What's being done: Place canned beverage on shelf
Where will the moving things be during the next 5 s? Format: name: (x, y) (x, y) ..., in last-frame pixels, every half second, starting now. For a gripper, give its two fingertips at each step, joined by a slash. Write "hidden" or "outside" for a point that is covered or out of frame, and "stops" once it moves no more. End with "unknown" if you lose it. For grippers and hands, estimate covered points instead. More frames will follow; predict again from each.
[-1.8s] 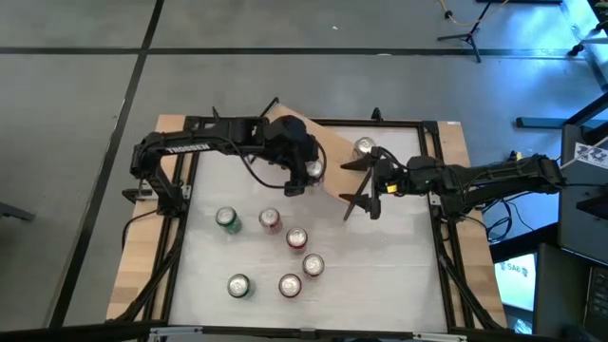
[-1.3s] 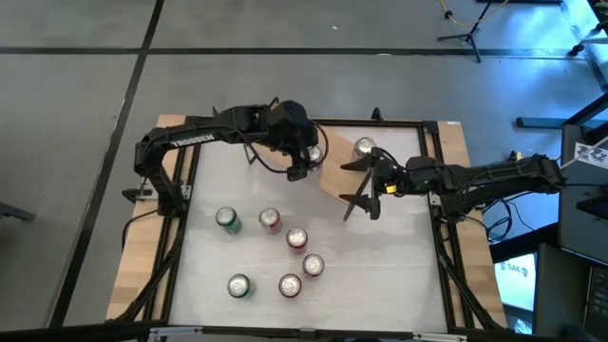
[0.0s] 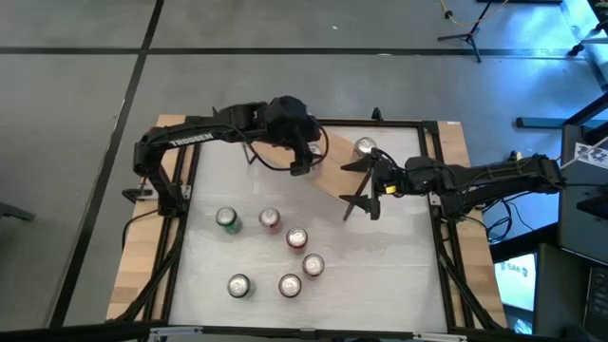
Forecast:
silver can: (313, 161) (313, 161) (313, 161) (313, 161) (313, 161) (313, 161) (313, 161) (313, 161) (314, 161) (319, 164) (325, 173)
robot's left gripper: (320, 135)/(322, 155) (302, 127)/(304, 149) (267, 148)/(269, 170) (264, 164)/(265, 184) (266, 167)/(267, 187) (266, 166)/(267, 187) (266, 167)/(267, 187) (266, 167)/(267, 187) (266, 167)/(267, 187) (266, 167)/(267, 188) (266, 172)/(266, 192)
robot's right gripper: (339, 194)/(341, 168) (339, 193)/(341, 166) (344, 186)/(345, 158) (333, 176)/(336, 147) (311, 162)/(314, 134) (307, 163)/(308, 138) (310, 168)/(310, 144) (307, 169)/(308, 149) (309, 167)/(312, 149) (313, 172)/(319, 155) (319, 180)/(328, 164)

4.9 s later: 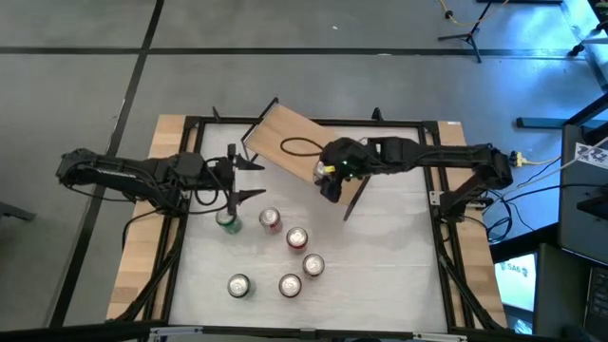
silver can: (324, 172) (332, 180) (341, 178) (347, 177) stops
robot's right gripper: (317, 180)/(325, 163) (323, 184)/(334, 169) (332, 181)/(346, 167) (337, 176)/(354, 165) (339, 178)/(356, 167) stops

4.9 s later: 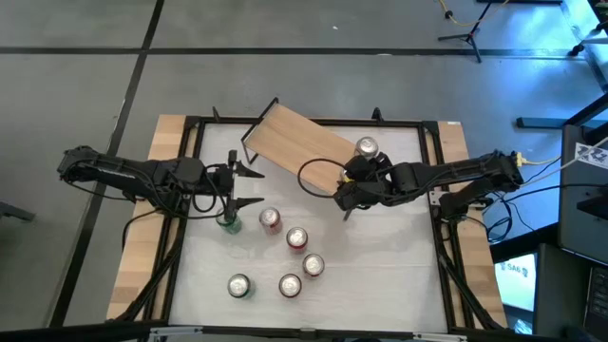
robot's right gripper: (339, 182)/(356, 168) (339, 182)/(356, 168) (338, 183)/(357, 166) (339, 188)/(357, 169) (344, 183)/(363, 163) (344, 183)/(362, 164) (342, 187)/(360, 168) (343, 183)/(362, 164) (345, 181)/(364, 162) (344, 176)/(363, 156) (357, 193)/(373, 168)

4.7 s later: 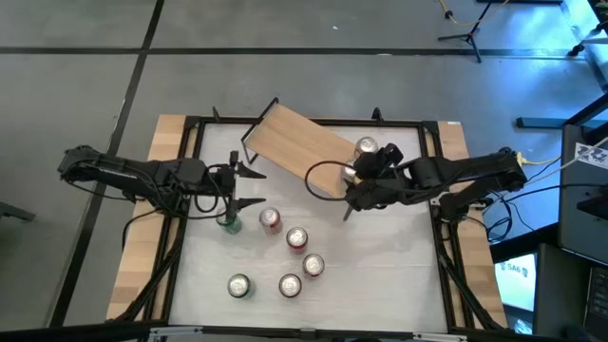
robot's left gripper: (268, 178)/(267, 199) (282, 176)/(282, 197) (296, 172)/(298, 193) (299, 177)/(301, 196) (283, 192)/(286, 210) (270, 202)/(271, 220) (269, 198)/(271, 217) (269, 201)/(270, 223) (269, 194)/(271, 220) (265, 200)/(268, 224) (266, 206)/(268, 229)
robot's right gripper: (346, 179)/(364, 159) (369, 195)/(385, 169) (386, 202)/(401, 179) (375, 219)/(386, 197) (372, 228)/(381, 206) stops

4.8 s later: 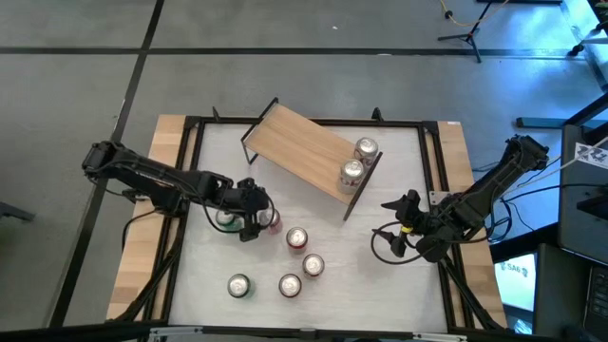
red can: (271, 221) (271, 221) (271, 221) (271, 221) (277, 219) (289, 200) (303, 165) (323, 143) (328, 141) (333, 141) (334, 141)
robot's left gripper: (265, 204)/(267, 228) (271, 209)/(272, 232) (271, 208)/(273, 231) (272, 208)/(274, 227) (278, 207)/(280, 224) (287, 185)/(291, 203) (300, 151)/(305, 167) (323, 127)/(327, 143) (327, 126)/(330, 140) (330, 126)/(334, 140) (332, 126)/(335, 141)

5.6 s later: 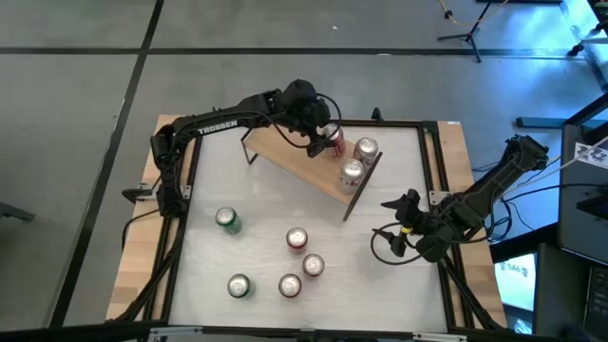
robot's left gripper: (332, 127)/(336, 143) (332, 127)/(336, 144) (331, 125)/(336, 142) (331, 125)/(336, 143) (331, 123)/(336, 143) (333, 119)/(339, 141) (332, 117)/(338, 139) (319, 114)/(324, 137) (315, 139)/(318, 161) (322, 137)/(326, 158) (329, 137)/(334, 158)

